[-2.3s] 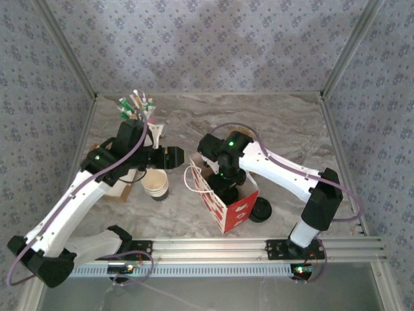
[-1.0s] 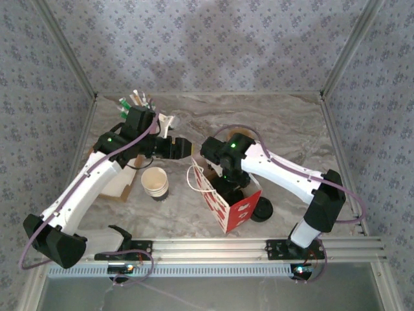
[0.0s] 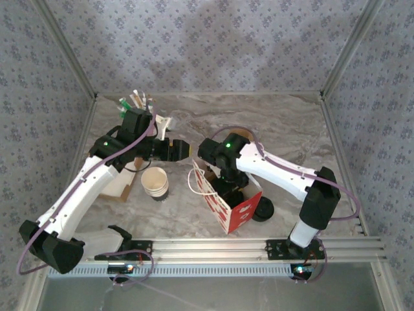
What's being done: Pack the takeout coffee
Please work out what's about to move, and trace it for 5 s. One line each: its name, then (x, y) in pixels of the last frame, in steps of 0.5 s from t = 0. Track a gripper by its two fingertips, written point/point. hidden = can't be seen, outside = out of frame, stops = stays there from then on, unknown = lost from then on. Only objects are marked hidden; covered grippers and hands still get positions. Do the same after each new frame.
robot's left gripper: (180, 151)/(191, 151) (180, 151)/(191, 151) (180, 151)/(191, 151) (179, 151)/(190, 151) (170, 150)/(187, 152) (167, 151)/(184, 158) (170, 158)/(188, 169) (171, 157)/(188, 169) (173, 159)/(191, 171) stops

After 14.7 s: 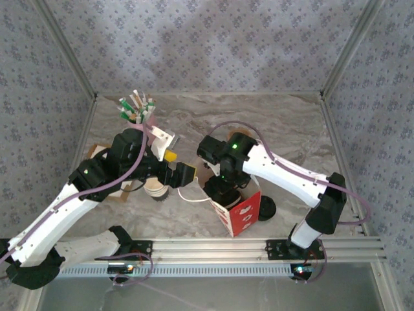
robot's left gripper: (177, 157)/(196, 169) (178, 158)/(195, 169) (181, 163)/(195, 171) (184, 165)/(197, 173) (184, 165)/(197, 173) (184, 165)/(197, 173) (183, 164)/(196, 172) (181, 164)/(194, 172) (177, 160)/(193, 169) (168, 155)/(188, 166) (147, 147)/(170, 155)
robot's right gripper: (216, 199)/(235, 186) (217, 200)/(237, 187) (218, 198)/(237, 187) (219, 196)/(237, 185) (219, 194)/(237, 184) (218, 190)/(237, 180) (218, 187)/(238, 177) (218, 181)/(239, 172) (218, 177)/(238, 168) (227, 169)/(244, 160) (256, 145)/(277, 140)

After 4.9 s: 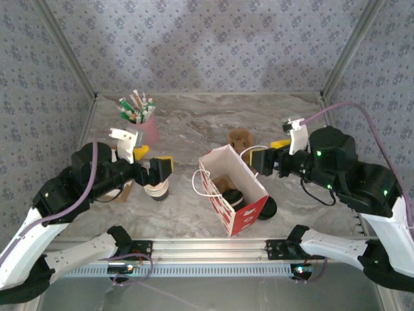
robot's left gripper: (151, 148)/(173, 158) (139, 136)/(163, 134) (139, 138)/(157, 130) (134, 145)/(148, 139) (129, 127)/(139, 124) (138, 119)/(143, 118) (137, 116)/(142, 115) (139, 116)/(139, 116) (136, 112)/(136, 112) (135, 112)/(135, 112) (132, 118)/(142, 115)
robot's right gripper: (250, 152)/(270, 145) (276, 122)/(297, 127) (286, 130)/(301, 139) (280, 143)/(290, 149) (273, 139)/(280, 144) (267, 131)/(274, 136) (265, 130)/(272, 135) (265, 128)/(272, 133) (264, 123)/(272, 129) stops

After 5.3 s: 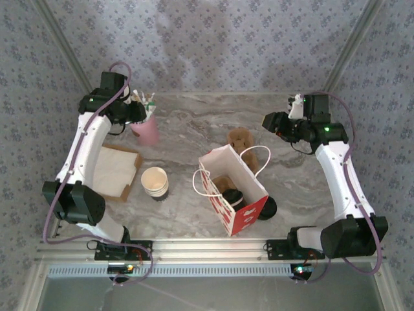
white paper-wrapped straw: (141, 113) (141, 111) (142, 108) (146, 100) (177, 108) (195, 126) (207, 146) (219, 165) hidden hidden hidden
robot's left gripper: (132, 117)/(141, 115) (137, 118)/(141, 117) (138, 113)/(138, 113) (137, 103)/(137, 103) (152, 110)/(152, 110) (178, 140)/(178, 140) (186, 151)/(186, 151) (210, 158)/(210, 158) (214, 154)/(225, 160) (185, 123)/(209, 132) (117, 145)/(143, 137)
robot's right gripper: (263, 123)/(271, 129) (261, 124)/(270, 129) (248, 122)/(257, 127) (251, 119)/(261, 124) (268, 120)/(279, 126) (278, 127)/(289, 133) (276, 131)/(287, 138) (274, 133)/(285, 140) (266, 127)/(276, 133) (238, 120)/(247, 125) (213, 127)/(222, 131)

